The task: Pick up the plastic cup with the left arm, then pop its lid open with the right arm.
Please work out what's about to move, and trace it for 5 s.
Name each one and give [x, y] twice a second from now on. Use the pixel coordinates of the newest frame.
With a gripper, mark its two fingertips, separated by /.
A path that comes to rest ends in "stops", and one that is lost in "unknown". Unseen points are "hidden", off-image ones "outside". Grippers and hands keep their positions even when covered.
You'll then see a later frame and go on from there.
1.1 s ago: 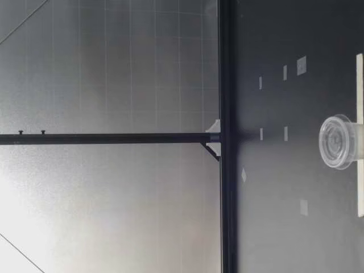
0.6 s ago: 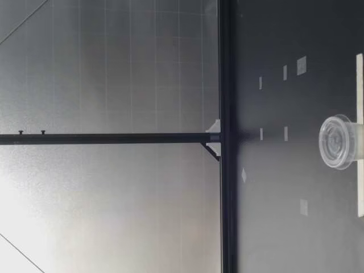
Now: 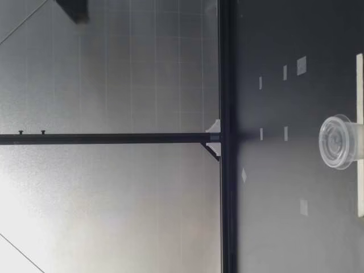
clear plastic cup with lid: [341, 142] [341, 142] [341, 142] [341, 142] [341, 142] [341, 142] [341, 142] [341, 142] [342, 140] [344, 138] [331, 136]
robot's left gripper: outside outside [186, 272]/outside [232, 242]/[242, 253] [278, 213]/[303, 225] [308, 196]/[339, 205] [326, 179]/[361, 186] [343, 168]/outside [342, 156]/outside [338, 151]/outside [344, 154]/outside
robot's right gripper: [71, 17]/[72, 17] [156, 53]/[156, 53] [230, 95]/[230, 95] [268, 113]/[268, 113] [294, 126]/[294, 126] [309, 124]/[309, 124] [313, 123]/[313, 123] [316, 129]/[316, 129] [330, 119]/[330, 119] [332, 116]/[332, 116] [332, 113]/[332, 113]

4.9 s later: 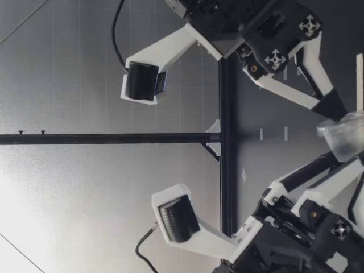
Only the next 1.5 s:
clear plastic cup with lid: [345, 136] [277, 134] [209, 131] [155, 129]
robot's left gripper: [344, 155]/outside [350, 152]/outside [255, 157]/[265, 159] [171, 152]/[177, 154]
robot's right gripper: [332, 113]/[332, 113] [333, 110]/[333, 110] [204, 65]/[207, 63] [119, 75]/[213, 81]

